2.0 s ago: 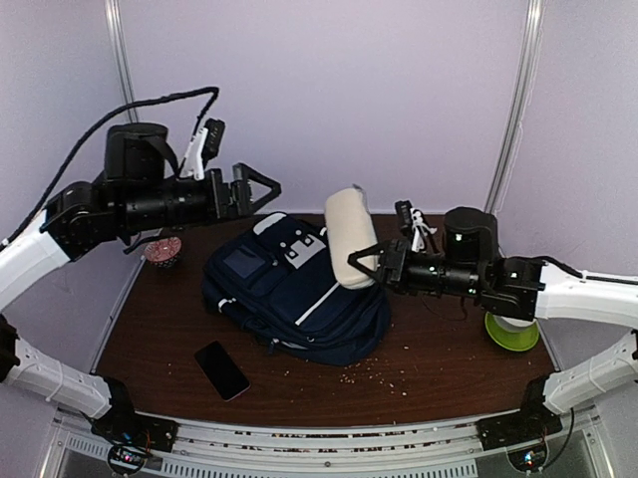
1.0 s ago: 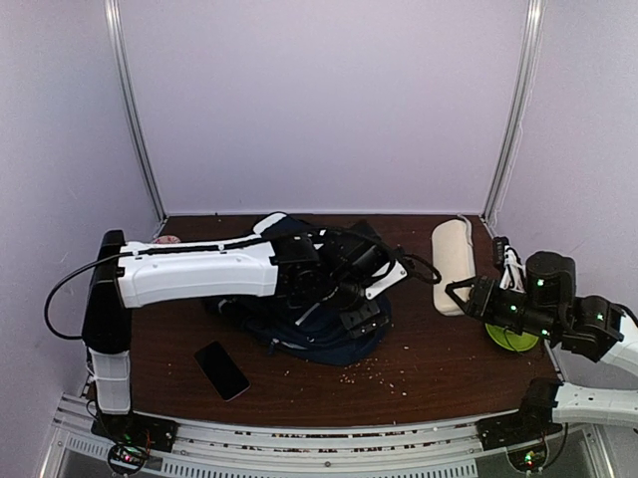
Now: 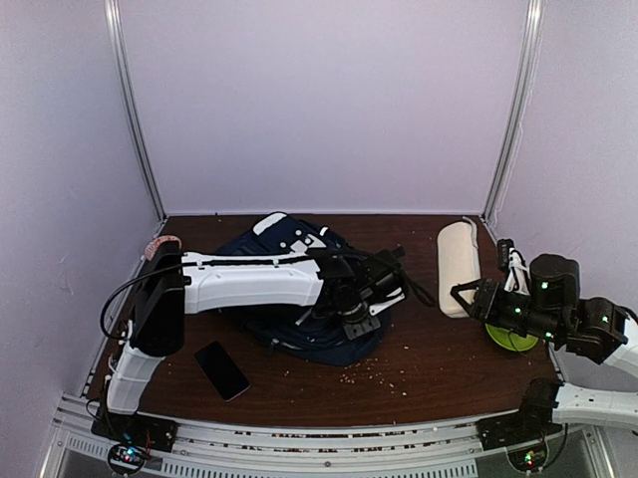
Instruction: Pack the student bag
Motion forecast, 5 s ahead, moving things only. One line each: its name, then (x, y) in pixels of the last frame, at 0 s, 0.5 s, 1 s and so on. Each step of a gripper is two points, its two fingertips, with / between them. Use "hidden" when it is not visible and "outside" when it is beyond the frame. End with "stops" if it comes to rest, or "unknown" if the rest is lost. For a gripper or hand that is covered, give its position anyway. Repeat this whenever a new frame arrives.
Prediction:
navy blue backpack: (297, 291) (295, 287) (292, 284) (286, 291) (284, 294) stops
cream pencil case: (460, 269) (427, 277) (394, 284) (339, 313) (298, 302) (273, 307) (263, 305) (263, 307) (261, 306) (255, 302) (257, 302)
pink illustrated book: hidden hidden (312, 288) (303, 295) (298, 299) hidden hidden hidden (297, 300) hidden (298, 300)
left gripper: (369, 340)/(363, 342) (339, 296)/(334, 298) (310, 252)/(305, 255) (296, 261)/(292, 264) (289, 268)/(285, 271) (287, 268)/(283, 271) (289, 271)/(285, 274) stops
right gripper: (451, 291)/(460, 284) (421, 297)/(430, 289) (392, 303)/(400, 293) (339, 328)/(349, 317) (295, 317)/(306, 305) (268, 326)/(279, 312) (259, 322)/(269, 310) (266, 316)/(273, 307) (269, 318)/(275, 310) (256, 315)/(262, 309) (286, 304)/(291, 297)

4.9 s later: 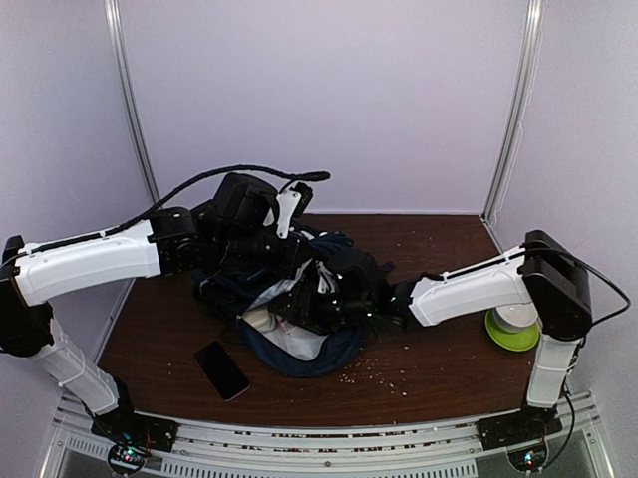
navy blue backpack: (282, 297) (283, 297) (288, 297) (311, 297) (307, 292) (304, 287) stops
cream pencil case: (256, 302) (258, 303) (266, 306) (298, 313) hidden hidden hidden hidden hidden hidden hidden
pink illustrated book: (297, 301) (302, 300) (308, 302) (338, 305) hidden hidden hidden hidden hidden hidden hidden
left gripper: (293, 274)/(289, 277) (294, 274)/(290, 277) (317, 278)/(313, 281) (374, 276)/(370, 279) (353, 260)/(347, 270) (332, 244)/(324, 260) (244, 296)/(240, 315) (215, 323)/(195, 347) (215, 345)/(171, 370) (227, 348)/(181, 368) (225, 350)/(184, 371)
right gripper: (267, 310)/(273, 303) (339, 287)/(344, 280) (352, 306)/(354, 300) (392, 308)/(394, 302) (387, 304)/(390, 295) (381, 300)/(385, 289) (388, 301)/(391, 289) (290, 322)/(295, 308) (273, 334)/(277, 319) (298, 335)/(302, 320) (303, 332)/(307, 317)

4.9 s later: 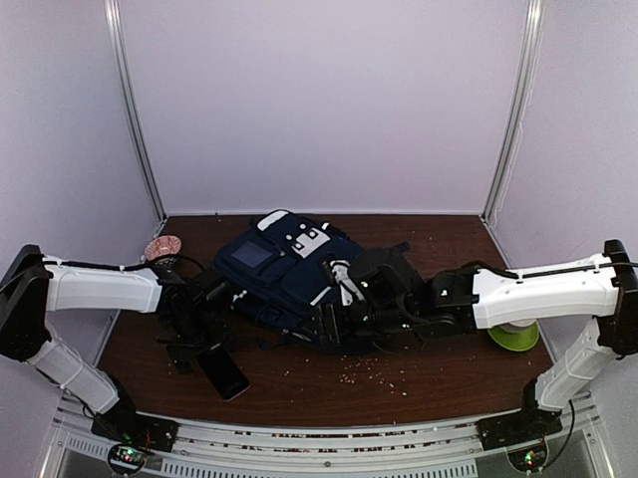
black smartphone: (221, 370) (221, 370) (221, 371) (210, 352) (211, 321) (225, 297) (227, 295) (227, 294) (229, 292) (248, 277) (353, 253)
left gripper: (225, 350)/(182, 371) (223, 353)/(190, 371) (219, 354)/(193, 370) (208, 333)/(183, 348) (209, 300)/(184, 316) (224, 271)/(197, 290) (225, 269)/(198, 288) (225, 268)/(198, 287) (226, 266)/(200, 285) (228, 235)/(209, 249) (228, 206)/(216, 222)
right gripper: (302, 332)/(306, 317) (306, 332)/(310, 318) (310, 335)/(314, 319) (313, 329)/(317, 314) (299, 327)/(304, 311) (270, 320)/(279, 305) (245, 308)/(254, 297) (234, 301)/(242, 294) (236, 300)/(242, 295) (257, 289)/(262, 284) (357, 267)/(363, 263)

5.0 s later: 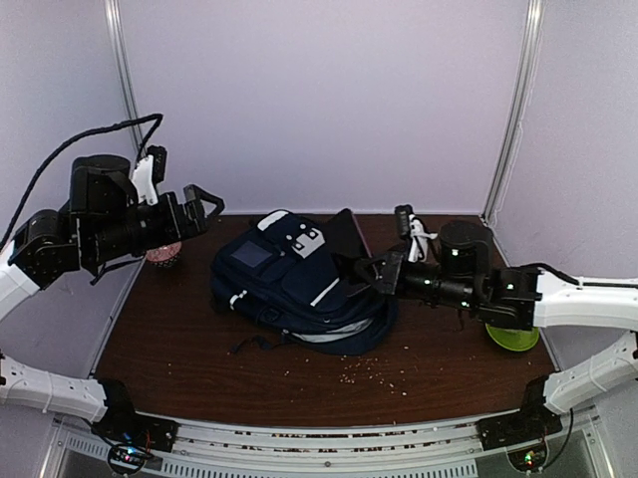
navy blue backpack: (303, 284) (303, 284) (303, 284) (303, 284) (302, 276) (298, 271) (292, 283) stops
cream pencil case: hidden hidden hidden hidden hidden (279, 289) (272, 298) stops
black smartphone: (350, 252) (401, 263) (452, 273) (456, 276) (437, 281) (391, 286) (340, 286) (309, 281) (307, 278) stops
pink illustrated book: hidden hidden hidden hidden hidden (314, 273) (310, 286) stops
left gripper: (223, 202)/(212, 218) (298, 267)/(282, 278) (373, 331)/(352, 338) (372, 332)/(360, 336) (329, 283)/(324, 285) (284, 236)/(280, 239) (285, 258)/(281, 261) (288, 267)/(284, 270) (285, 270)/(281, 273) stops
right gripper: (354, 266)/(360, 262) (402, 279)/(408, 275) (450, 293)/(456, 288) (456, 295)/(462, 290) (440, 298)/(446, 293) (396, 301)/(401, 296) (344, 296)/(349, 291) (314, 289)/(318, 284) (311, 286)/(315, 281) stops

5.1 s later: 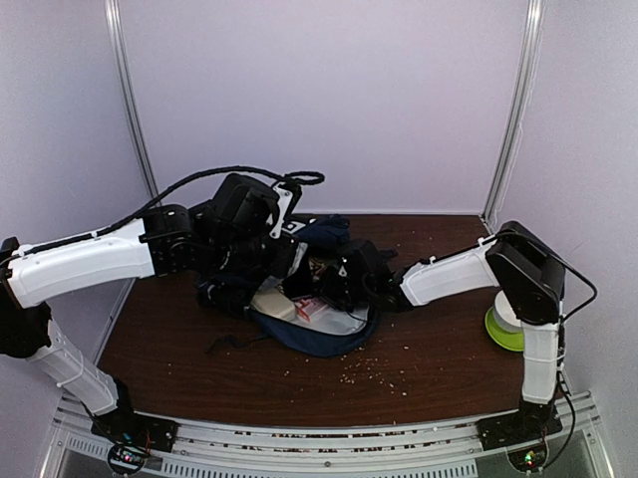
left gripper: (283, 273)/(279, 276) (285, 275)/(281, 278) (287, 277)/(283, 280) (329, 290)/(316, 299) (355, 293)/(329, 312) (288, 292)/(270, 313) (227, 293)/(215, 315) (220, 301)/(199, 324) (225, 310)/(202, 327) (225, 313)/(215, 322) (229, 315)/(223, 320)
right gripper: (308, 286)/(312, 280) (303, 288)/(310, 277) (340, 289)/(347, 276) (377, 300)/(378, 285) (398, 307)/(394, 292) (385, 298)/(382, 285) (373, 291)/(371, 279) (378, 304)/(376, 292) (380, 319)/(379, 309) (372, 303)/(371, 296) (375, 293)/(374, 285)

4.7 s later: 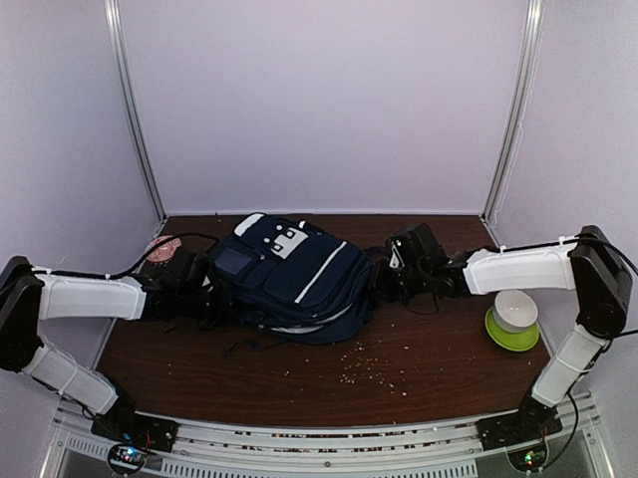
left gripper: (225, 315)/(219, 320) (232, 315)/(226, 320) (238, 316)/(233, 321) (240, 316)/(235, 321) stops
right gripper: (368, 293)/(368, 287) (380, 293)/(379, 283) (384, 296)/(383, 282) (334, 317)/(334, 305) (284, 337)/(285, 327) (297, 336)/(298, 328) (312, 334)/(313, 329) (297, 329)/(298, 322) (275, 323)/(277, 315) (278, 329)/(280, 320) (284, 337)/(285, 326)

